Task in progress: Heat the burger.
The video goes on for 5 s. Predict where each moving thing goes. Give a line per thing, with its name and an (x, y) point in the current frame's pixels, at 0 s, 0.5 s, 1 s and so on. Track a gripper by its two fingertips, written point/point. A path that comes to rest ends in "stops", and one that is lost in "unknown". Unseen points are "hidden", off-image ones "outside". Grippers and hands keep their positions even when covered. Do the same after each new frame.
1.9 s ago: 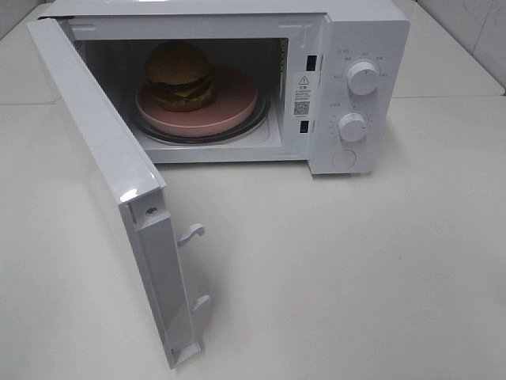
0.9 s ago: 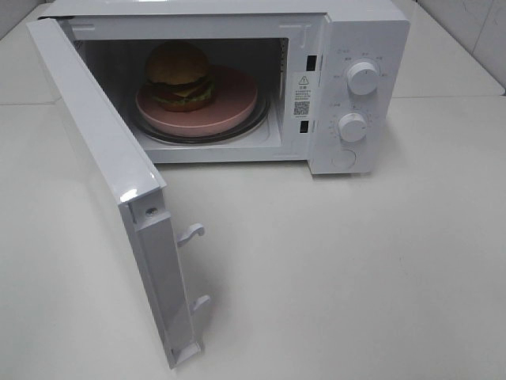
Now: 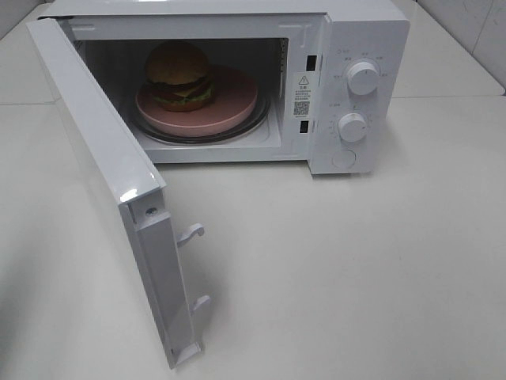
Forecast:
white microwave door: (114, 186) (114, 186) (114, 186) (118, 183) (139, 170) (165, 148) (181, 129) (188, 112) (188, 103) (188, 99) (188, 96)
left gripper: outside outside outside (50, 119)/(52, 124) (79, 123)/(81, 128) (83, 117)/(86, 123) (102, 107)/(106, 112) (123, 96)/(125, 101) (149, 83)/(152, 88) (188, 81)/(191, 86) (250, 70)/(253, 75)

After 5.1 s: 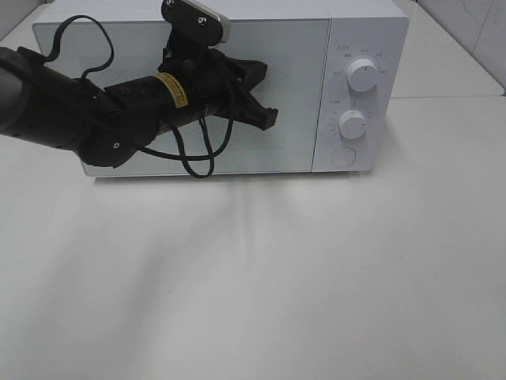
left gripper: (263, 67)/(266, 72) (279, 63)/(281, 67) (260, 86)/(264, 91) (233, 116)/(238, 121) (174, 117)/(180, 122) (68, 72)/(75, 78) outside outside outside outside outside

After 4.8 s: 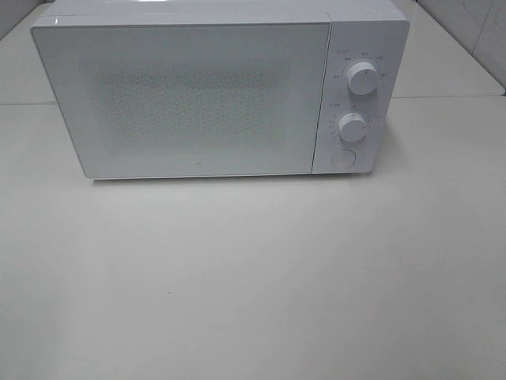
right gripper: outside outside outside outside outside outside outside outside (482, 50)/(504, 44) (393, 120)/(460, 113) (348, 131)/(410, 128)

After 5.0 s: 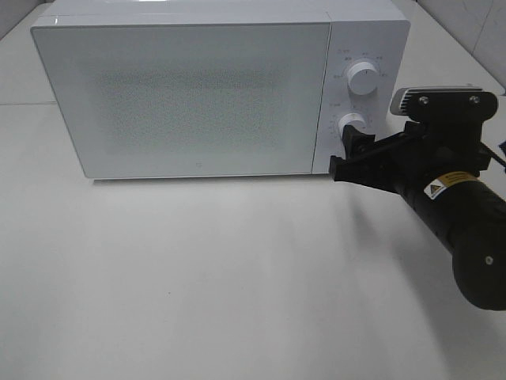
right gripper: (348, 131)/(410, 128) (338, 127)/(395, 125) (328, 123)/(382, 123) (323, 127)/(376, 127) (332, 126)/(370, 127) (340, 122)/(364, 132) (347, 116)/(356, 139) (352, 114)/(347, 145) (351, 113)/(344, 152) (351, 112)/(341, 159) (357, 110)/(343, 166)

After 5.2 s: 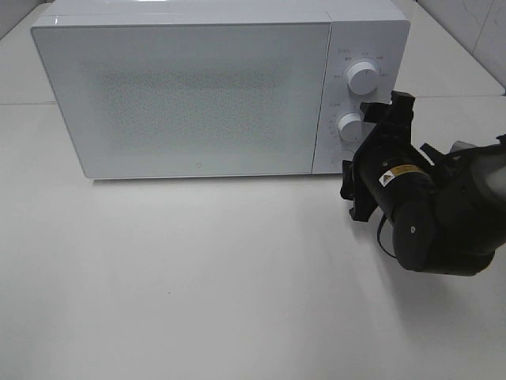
right gripper: (364, 108)/(346, 168) (388, 117)/(372, 178) (419, 82)/(428, 142) (371, 137)/(377, 167) (352, 176)/(356, 181) (445, 161)/(450, 166) (496, 161)/(501, 166) outside outside outside outside

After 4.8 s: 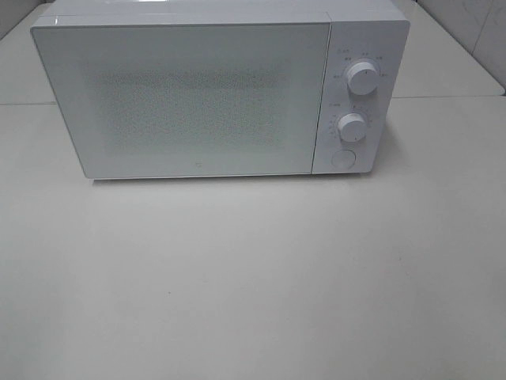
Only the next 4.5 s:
right gripper: outside outside outside outside (461, 108)/(467, 103) (432, 122)/(436, 120) (385, 146)/(385, 149) (356, 153)/(355, 158) (345, 154)/(344, 159) (342, 162)/(341, 166)

